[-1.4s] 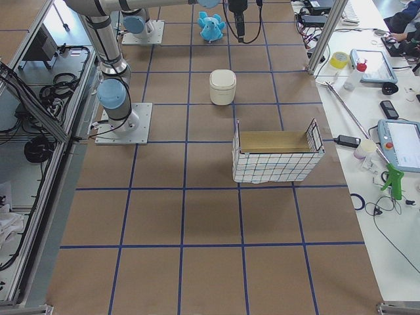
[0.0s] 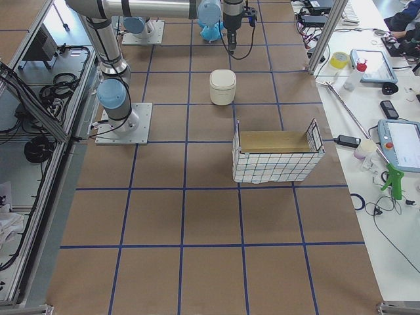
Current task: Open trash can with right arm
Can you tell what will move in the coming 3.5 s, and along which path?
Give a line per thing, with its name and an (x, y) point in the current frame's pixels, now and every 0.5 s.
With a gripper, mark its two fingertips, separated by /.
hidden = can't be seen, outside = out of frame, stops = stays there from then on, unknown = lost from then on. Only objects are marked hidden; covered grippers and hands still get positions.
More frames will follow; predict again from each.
black robot gripper: (231, 54)/(233, 54) (225, 65)/(227, 65) (219, 76)/(221, 76) (220, 76)/(222, 76) (222, 76)/(224, 76) (229, 67)/(231, 67) (239, 54)/(241, 54) (239, 44)/(241, 44)

